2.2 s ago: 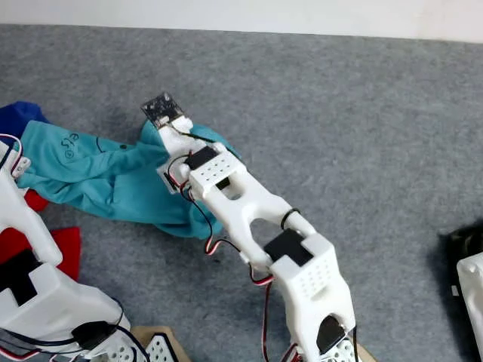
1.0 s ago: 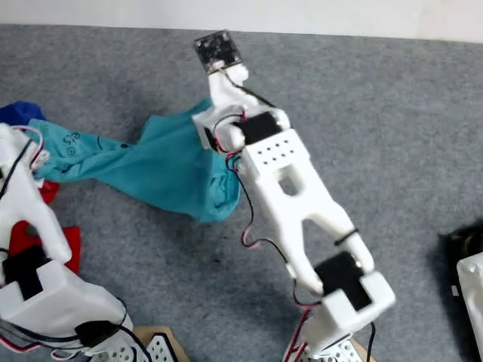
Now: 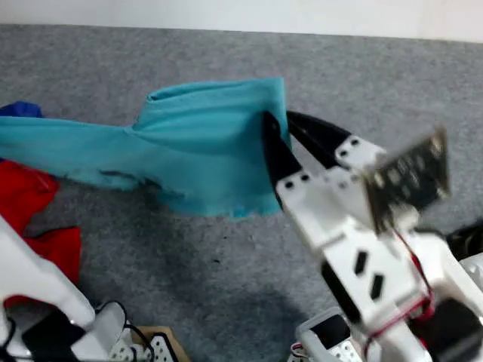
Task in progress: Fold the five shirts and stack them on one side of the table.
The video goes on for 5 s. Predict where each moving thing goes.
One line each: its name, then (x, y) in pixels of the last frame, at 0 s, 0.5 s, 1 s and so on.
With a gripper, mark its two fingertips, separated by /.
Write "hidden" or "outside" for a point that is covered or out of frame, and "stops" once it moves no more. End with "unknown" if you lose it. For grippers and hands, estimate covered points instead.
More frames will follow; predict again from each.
teal T-shirt: (155, 145) (141, 134) (127, 123) (131, 87) (129, 98) (136, 135) (138, 145) (135, 123) (143, 120) (153, 147) (153, 157)
left gripper: outside outside outside outside outside outside outside (5, 36)/(1, 35) (21, 47)/(17, 46) (46, 91)/(42, 89) (49, 119)/(45, 117)
right gripper: (268, 113)/(277, 112) (258, 65)/(266, 63) (248, 17)/(255, 14) (247, 3)/(255, 1) (249, 6)/(259, 4) (241, 38)/(250, 32) (232, 39)/(239, 33) (222, 9)/(229, 6) (224, 11)/(229, 9) (218, 65)/(223, 62) (213, 106)/(218, 103)

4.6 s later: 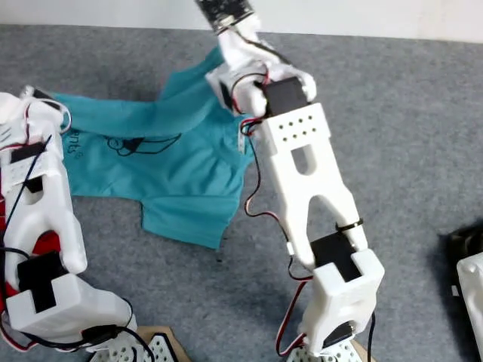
teal T-shirt: (155, 154) (153, 158) (150, 163) (147, 167) stops
left gripper: (51, 101)/(47, 100) (49, 123)/(44, 122) (46, 145)/(42, 144) (44, 167)/(39, 166) (47, 165)/(34, 165) (54, 160)/(34, 163) (59, 160)/(41, 165) (69, 163)/(51, 168) (77, 164)/(59, 170) stops
right gripper: (216, 78)/(221, 75) (212, 113)/(217, 110) (209, 147)/(214, 144) (205, 181)/(210, 178) (204, 187)/(216, 178) (203, 186)/(218, 174) (195, 174)/(211, 163) (183, 177)/(200, 165) (174, 179)/(191, 167) (174, 187)/(189, 175) (166, 205)/(180, 194)

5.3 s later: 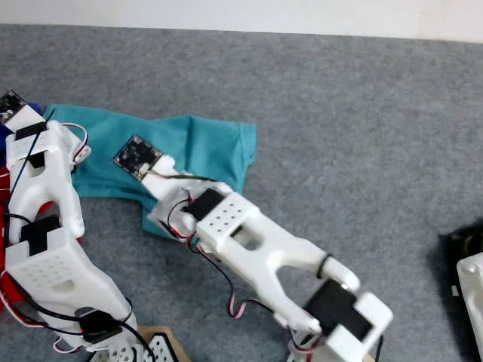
left gripper: (77, 164)/(59, 170) (79, 164)/(61, 170) (79, 164)/(61, 170) (79, 164)/(61, 170) (79, 164)/(61, 170) (76, 156)/(58, 162) (63, 162)/(46, 168) (61, 169)/(44, 175) (62, 175)/(45, 181) stops
right gripper: (162, 217)/(177, 204) (171, 189)/(187, 177) (177, 181)/(190, 170) (168, 202)/(177, 195) (154, 227)/(163, 219) (156, 208)/(168, 197) (175, 237)/(189, 222) (184, 247)/(195, 234) (189, 247)/(196, 240) (191, 220)/(198, 214) (194, 193)/(199, 188)

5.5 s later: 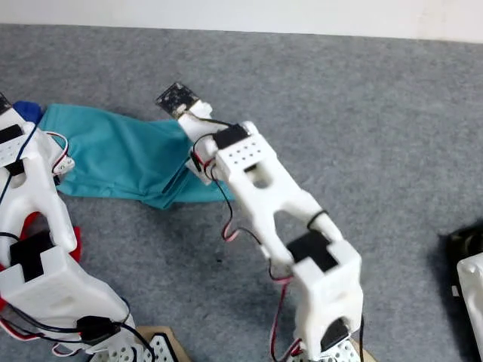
left gripper: (62, 175)/(45, 181) (62, 175)/(45, 181) (62, 175)/(45, 181) (27, 170)/(12, 178) (32, 166)/(15, 173) (36, 161)/(18, 169) (39, 159)/(21, 167) (43, 159)/(25, 166) (43, 164)/(29, 168) (42, 164)/(33, 166) (44, 159)/(38, 160)
right gripper: (196, 166)/(201, 162) (202, 151)/(208, 147) (190, 163)/(205, 152) (193, 208)/(208, 195) (191, 211)/(206, 197) stops

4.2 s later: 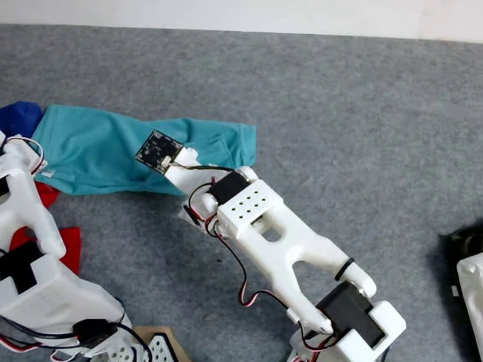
left gripper: (42, 166)/(30, 169) (42, 163)/(35, 164) (45, 157)/(39, 157) (43, 162)/(31, 165) (46, 163)/(31, 167) (48, 159)/(38, 161) (50, 161)/(44, 162) (52, 162)/(45, 163) (51, 158)/(43, 160) (52, 159)/(42, 162) (50, 161)/(38, 165)

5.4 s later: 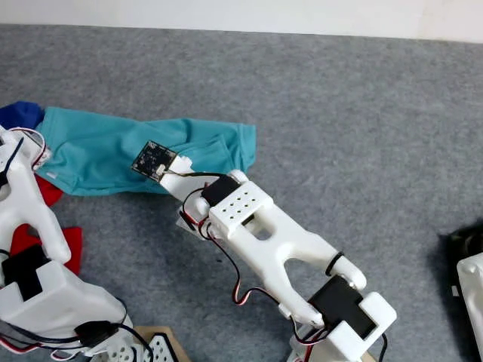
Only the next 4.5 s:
teal T-shirt: (141, 154) (141, 154) (143, 154) (145, 153) (157, 153) (179, 150) (190, 149) (192, 152) (194, 155) (195, 157)
left gripper: (44, 161)/(32, 165) (46, 163)/(40, 163) (56, 156)/(51, 155) (66, 149)/(61, 148) (101, 134)/(97, 133) (165, 121)/(160, 119) (209, 132)/(205, 130) (223, 149)/(218, 146) (237, 166)/(232, 163) (243, 176)/(228, 172)
right gripper: (187, 221)/(202, 207) (185, 223)/(200, 210) (185, 223)/(200, 210) (185, 223)/(200, 210) (195, 211)/(210, 198) (238, 199)/(255, 187) (254, 192)/(271, 181) (254, 192)/(271, 181) (254, 192)/(272, 182) (257, 190)/(275, 179)

